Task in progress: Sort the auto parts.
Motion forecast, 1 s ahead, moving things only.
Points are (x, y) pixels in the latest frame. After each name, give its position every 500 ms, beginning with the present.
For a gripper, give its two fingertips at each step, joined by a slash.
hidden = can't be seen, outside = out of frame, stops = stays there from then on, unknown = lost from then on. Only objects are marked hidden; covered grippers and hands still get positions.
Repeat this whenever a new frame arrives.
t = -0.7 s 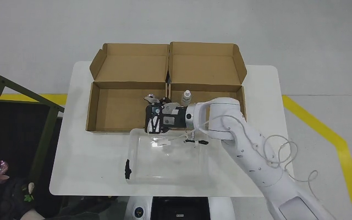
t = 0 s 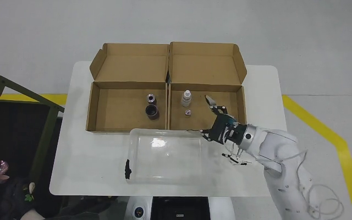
robot's right gripper: (188, 133)/(204, 97) (216, 134)/(244, 102) (226, 135)/(255, 107)

